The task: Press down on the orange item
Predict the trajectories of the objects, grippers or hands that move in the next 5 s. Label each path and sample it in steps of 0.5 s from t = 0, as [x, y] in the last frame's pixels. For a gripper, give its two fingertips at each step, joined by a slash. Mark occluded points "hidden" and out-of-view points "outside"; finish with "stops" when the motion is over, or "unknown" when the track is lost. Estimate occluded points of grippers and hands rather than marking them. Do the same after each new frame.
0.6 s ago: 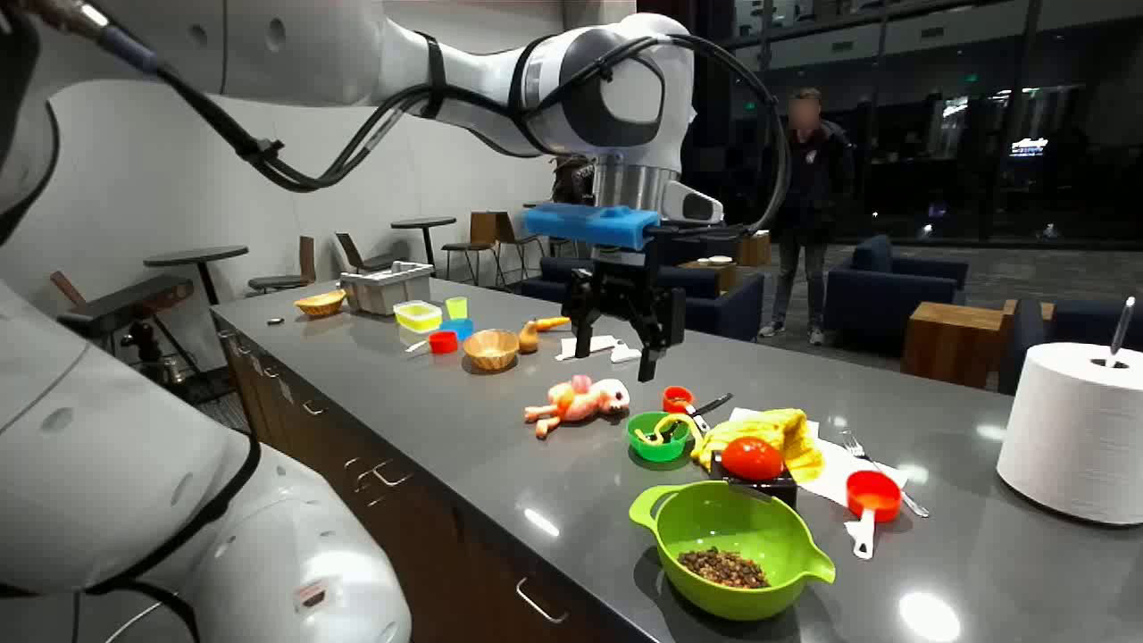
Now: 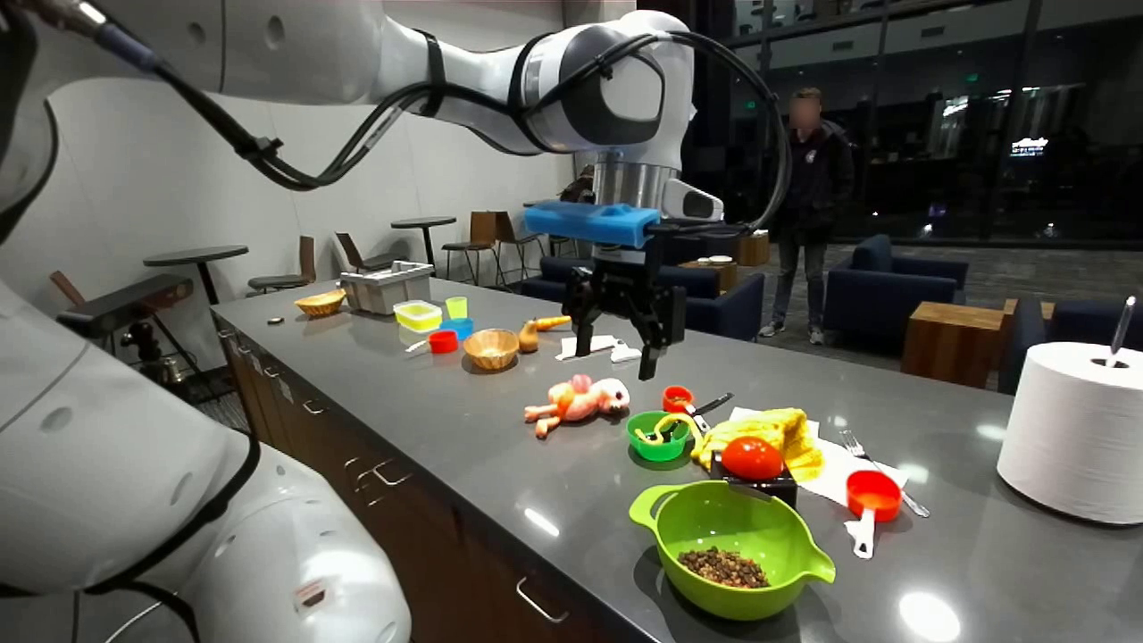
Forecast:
gripper: [646, 380]/[586, 358] [646, 380]/[586, 358] [646, 380]/[586, 358] [659, 378]/[599, 359] [696, 366]/[638, 352] [710, 362]/[654, 349] [719, 375]/[662, 360] [741, 391]/[683, 373] [769, 397]/[711, 379] [777, 394]/[720, 375] [774, 395]/[723, 379]

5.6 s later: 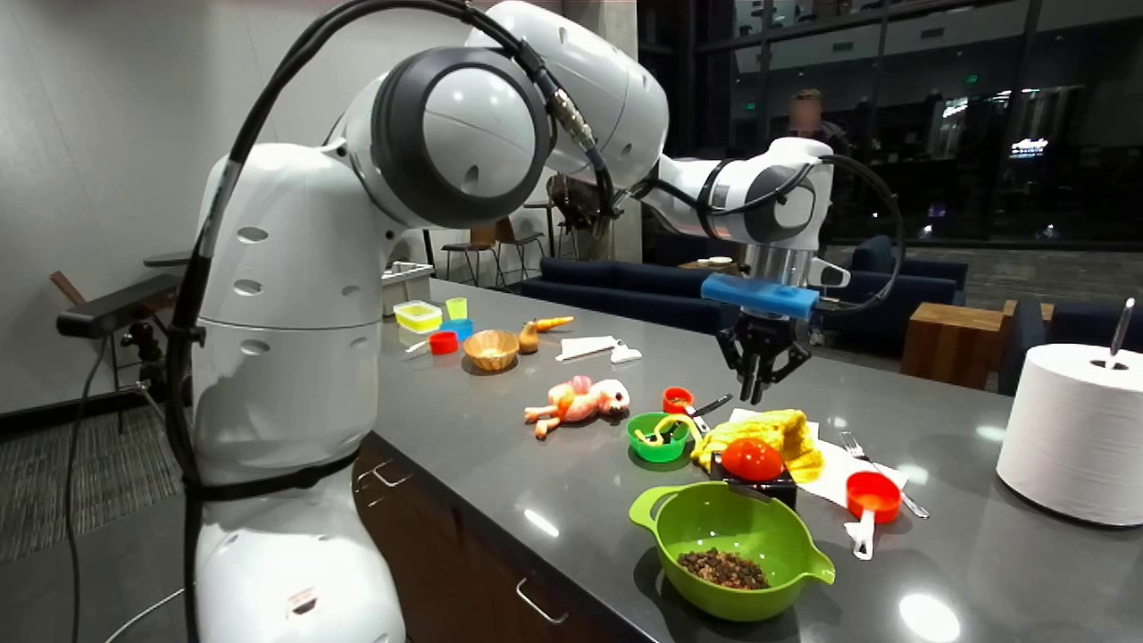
gripper: [755, 403]/[745, 399] [755, 428]/[754, 428] [752, 446]/[751, 446] [751, 450]/[750, 450] [750, 451]/[750, 451] [750, 455]/[750, 455] [752, 455]/[752, 454] [765, 444]/[765, 443] [784, 394]/[783, 394] [780, 352]/[751, 348] [744, 343]/[691, 336]

